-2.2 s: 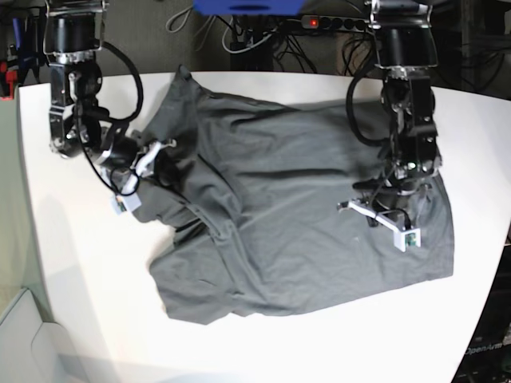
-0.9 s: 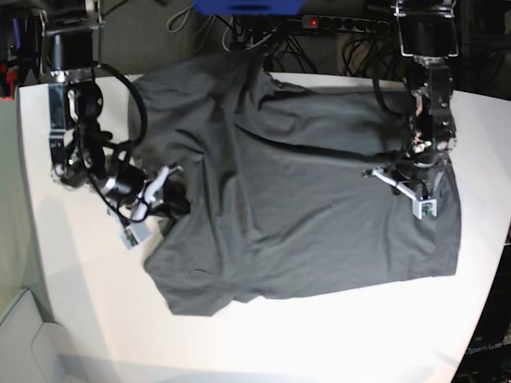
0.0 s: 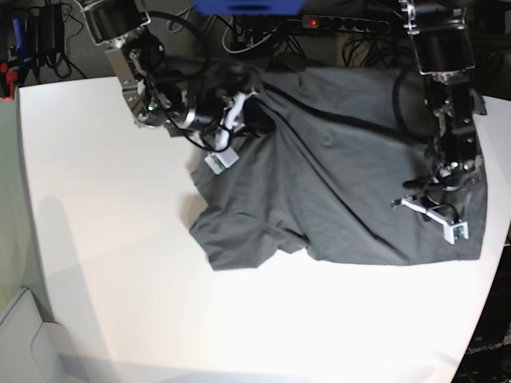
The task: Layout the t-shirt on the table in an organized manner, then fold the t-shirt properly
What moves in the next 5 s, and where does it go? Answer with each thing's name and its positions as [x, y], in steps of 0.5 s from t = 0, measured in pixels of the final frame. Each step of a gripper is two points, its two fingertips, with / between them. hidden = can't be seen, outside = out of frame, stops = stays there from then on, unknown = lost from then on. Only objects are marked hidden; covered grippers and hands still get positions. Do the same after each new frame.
dark grey t-shirt: [335, 158] [337, 158] [334, 154] [334, 154] [335, 153] [335, 153] [344, 143] [351, 137] stops
robot's left gripper: [429, 218]/[429, 218] [411, 206]/[411, 206] [423, 195]/[423, 195] stops
robot's right gripper: [271, 129]/[267, 131] [253, 142]/[250, 145] [227, 258]/[212, 264] [224, 264]/[208, 266] [230, 242]/[214, 245] [243, 229]/[241, 230] [272, 158]/[271, 160] [273, 103]/[267, 118] [259, 172]/[250, 185] [277, 148]/[269, 161] [292, 144]/[285, 158]

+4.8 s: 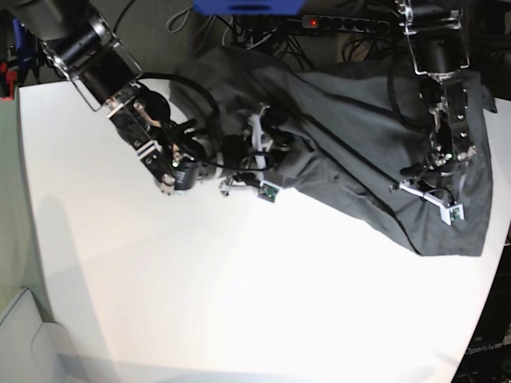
dark grey t-shirt: [350, 137] [350, 137] [350, 137] [350, 137] [350, 137] [350, 137] [347, 141] [341, 150] stops
robot's right gripper: [288, 138]/[281, 152] [290, 162]/[282, 175] [290, 159]/[277, 180] [301, 171]/[287, 192] [314, 174]/[300, 195] [319, 161]/[306, 182] [312, 181]/[311, 182] [269, 268]/[268, 269] [255, 305]/[245, 313] [310, 194]/[303, 206] [283, 215]/[258, 234]

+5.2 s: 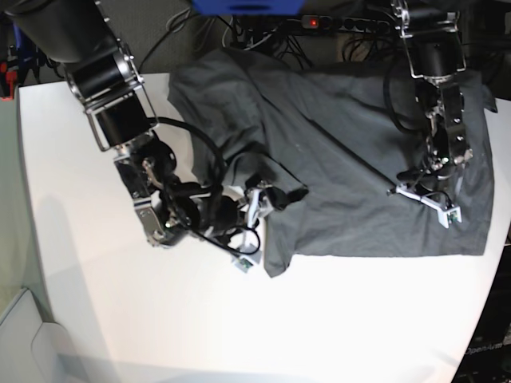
dark grey t-shirt: [340, 152] [340, 152] [340, 152] [338, 154] [335, 156] [317, 164] [315, 164] [315, 164] [315, 164] [315, 164] [323, 158]
robot's left gripper: [418, 198]/[418, 198] [418, 198]/[418, 198] [419, 198]/[418, 198] [419, 198]/[418, 198] [419, 198]/[418, 198] [417, 198]/[417, 198] [417, 198]/[417, 198] [417, 198]/[417, 198] [418, 198]/[418, 198] [418, 198]/[418, 198] [421, 218]/[421, 218]
robot's right gripper: [284, 200]/[260, 219] [285, 203]/[260, 218] [298, 205]/[278, 216] [288, 207]/[278, 211] [251, 253]/[249, 254] [215, 282]/[212, 283] [224, 272]/[198, 284] [223, 236]/[216, 241] [228, 216]/[226, 217] [259, 238]/[257, 239] [275, 181]/[273, 183]

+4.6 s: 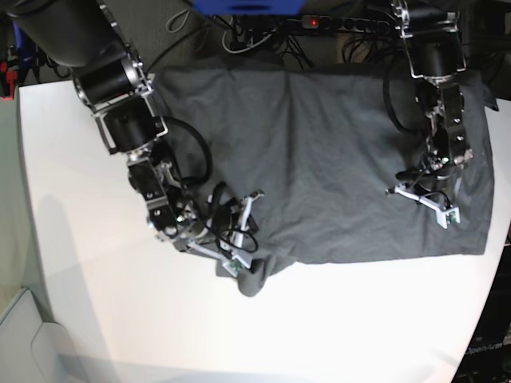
dark grey t-shirt: [315, 164] [325, 156] [334, 150] [330, 152] [321, 158] stops
robot's left gripper: [418, 198]/[418, 198] [420, 216]/[420, 216] [413, 197]/[413, 197] [416, 194]/[416, 194] [421, 191]/[421, 191] [431, 187]/[431, 187] [431, 188]/[431, 188] [430, 189]/[430, 189] [431, 191]/[431, 191] [439, 229]/[439, 229] [445, 195]/[445, 195]
robot's right gripper: [256, 227]/[254, 228] [283, 169]/[281, 171] [285, 187]/[283, 189] [276, 196]/[275, 197] [223, 263]/[222, 264] [202, 287]/[200, 287] [240, 239]/[238, 239] [170, 278]/[168, 278] [194, 267]/[192, 268] [259, 201]/[257, 203] [229, 157]/[227, 158]

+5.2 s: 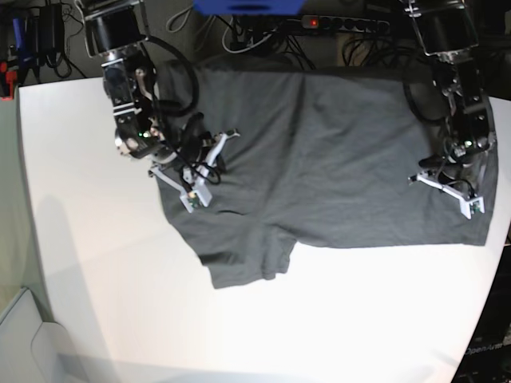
dark grey t-shirt: [319, 160] [289, 164] [259, 168] [258, 169] [250, 176] [247, 179] [247, 179] [247, 180] [248, 184] stops
robot's left gripper: [441, 188]/[441, 188] [432, 194]/[432, 194] [423, 187]/[423, 187] [421, 178]/[421, 178] [421, 218]/[421, 218] [411, 244]/[411, 244] [410, 207]/[410, 207] [403, 202]/[403, 202] [409, 224]/[408, 224] [424, 240]/[424, 240] [450, 193]/[450, 193]
robot's right gripper: [221, 164]/[219, 165] [171, 190]/[170, 190] [144, 200]/[142, 200] [143, 200]/[141, 201] [137, 219]/[136, 219] [125, 224]/[124, 225] [170, 186]/[168, 186] [176, 181]/[175, 182] [173, 216]/[172, 217] [165, 238]/[163, 239] [182, 215]/[181, 216]

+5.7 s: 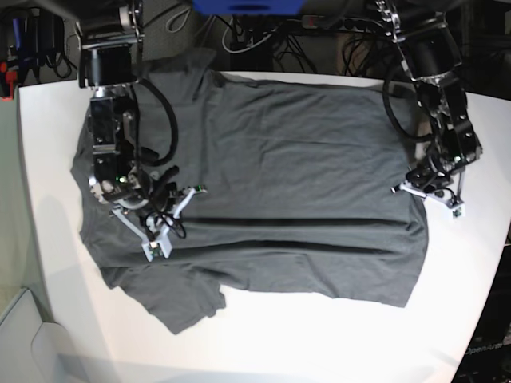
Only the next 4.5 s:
dark grey t-shirt: [248, 187] [248, 187] [248, 188] [244, 191] [236, 195] [235, 195] [234, 195] [230, 196] stops
robot's left gripper: [418, 191]/[418, 191] [410, 191]/[409, 191] [415, 193]/[415, 193] [436, 190]/[436, 190] [445, 210]/[445, 210] [420, 195]/[420, 195] [420, 185]/[420, 185] [410, 175]/[410, 175] [391, 161]/[391, 161] [413, 176]/[413, 176]
robot's right gripper: [182, 217]/[180, 218] [182, 217]/[180, 218] [173, 217]/[172, 217] [159, 218]/[157, 218] [155, 217]/[154, 217] [194, 155]/[193, 155] [162, 159]/[160, 159] [132, 190]/[131, 190] [167, 173]/[166, 173] [178, 158]/[176, 158]

